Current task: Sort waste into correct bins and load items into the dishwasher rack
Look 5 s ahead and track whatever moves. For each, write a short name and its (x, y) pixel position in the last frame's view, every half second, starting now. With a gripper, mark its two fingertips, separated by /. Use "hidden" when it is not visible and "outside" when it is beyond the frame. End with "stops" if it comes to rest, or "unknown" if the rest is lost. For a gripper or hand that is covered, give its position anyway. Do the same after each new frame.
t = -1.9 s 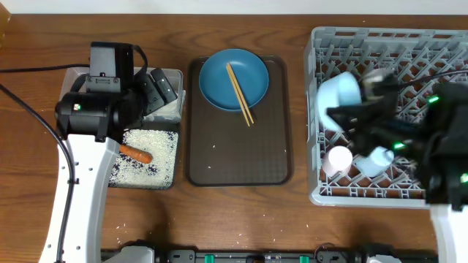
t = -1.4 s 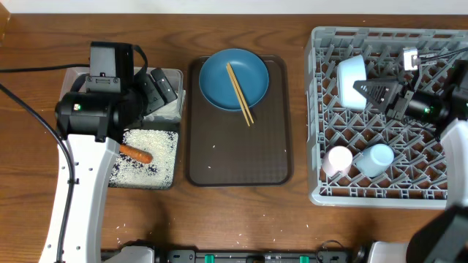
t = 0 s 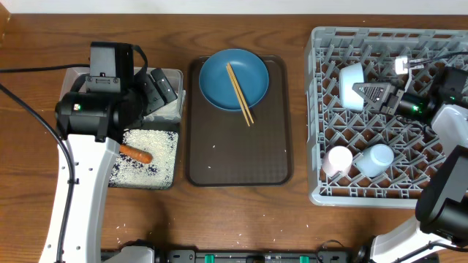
light blue bowl: (352, 87) (347, 88) (355, 91) (366, 95) (373, 97) (373, 97) (372, 97) (371, 98) (369, 99) stops
robot's right gripper: (353, 86)/(353, 86) (348, 89)/(348, 89) (365, 106)/(365, 106) (384, 109)/(389, 119) (404, 96)/(422, 107) (372, 82)/(389, 81) (378, 86)/(378, 86) (381, 104)/(381, 104) (379, 104)/(380, 104) (373, 104)/(378, 104) (347, 95)/(353, 95)

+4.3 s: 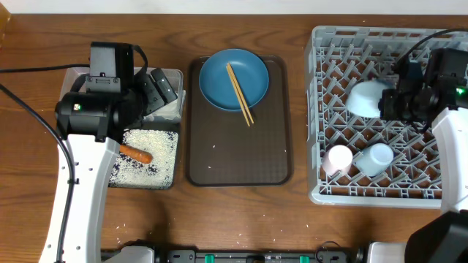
wooden chopstick: (238, 96) (238, 96) (238, 96) (238, 96) (238, 96) (238, 96) (236, 95) (233, 94) (229, 93) (251, 92) (290, 89)
robot's right gripper: (378, 105)/(381, 105) (363, 97)/(369, 97) (310, 85)/(316, 84) (240, 92)/(249, 86) (226, 107)/(236, 100) (229, 110)/(239, 103) (232, 109)/(241, 103) (235, 108)/(240, 104) (237, 106)/(238, 105) (239, 101)/(239, 101) (273, 99)/(273, 99)

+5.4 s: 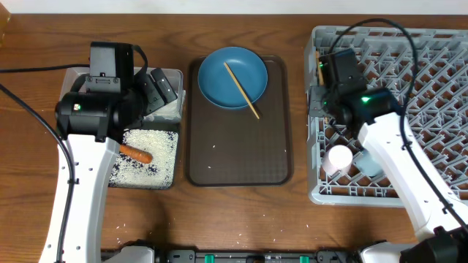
wooden chopstick: (322, 88) (327, 90) (331, 92) (334, 92) (332, 89) (331, 87) (328, 97) (323, 110) stops
robot's right gripper: (324, 99)/(324, 99) (325, 102)/(325, 102) (327, 103)/(327, 103) (335, 105)/(335, 105) (333, 103)/(333, 103) (332, 101)/(332, 101) (330, 101)/(332, 101) (320, 102)/(340, 101) (308, 100)/(328, 99) (254, 100)/(266, 94) (232, 96)/(247, 86)

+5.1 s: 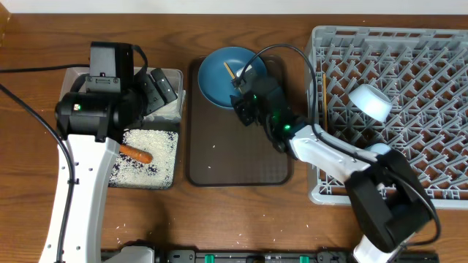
wooden chopstick: (242, 91) (242, 91) (244, 94) (244, 94) (244, 94) (243, 93) (242, 93) (283, 89) (324, 89) (329, 96) (324, 111)
robot's right gripper: (231, 97)/(246, 87) (237, 109)/(250, 101) (230, 79)/(244, 71) (232, 93)/(243, 88) (234, 95)/(243, 90) (239, 97)/(246, 94) (242, 95)/(242, 95) (277, 86)/(277, 86) (329, 95)/(329, 95) (329, 96)/(329, 96) (320, 101)/(334, 101)

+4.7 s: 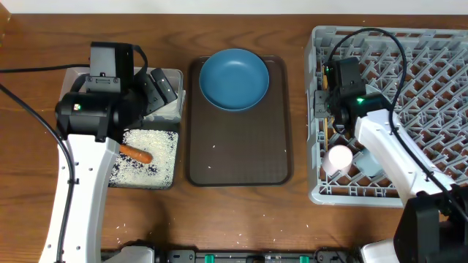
wooden chopstick: (326, 100) (322, 119) stops
dark blue plate: (234, 80) (234, 80) (234, 80) (234, 80) (234, 80) (234, 80) (234, 79) (233, 83) (235, 85) (248, 94) (254, 98)
robot's right gripper: (327, 100)/(328, 100) (318, 100)/(332, 99) (249, 81)/(264, 75) (198, 111)/(209, 102) (206, 117)/(213, 111) (212, 111)/(215, 109) (212, 113)/(219, 107) (217, 113)/(224, 108) (221, 116)/(226, 111) (227, 125)/(234, 120) (221, 118)/(231, 111)

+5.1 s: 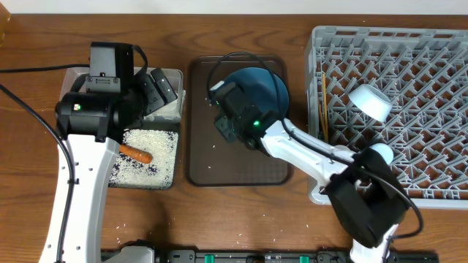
dark blue plate: (254, 98) (254, 98) (254, 98) (254, 98) (254, 98) (255, 96) (264, 87) (301, 65) (342, 67) (385, 77) (428, 86)
robot's right gripper: (221, 120)/(231, 112) (224, 127)/(231, 122) (224, 127)/(230, 121) (224, 125)/(229, 120) (226, 123)/(230, 119) (228, 121)/(228, 120) (226, 108)/(226, 108) (282, 71)/(282, 71) (383, 57)/(383, 57) (420, 64)/(420, 64) (453, 76)/(453, 76)

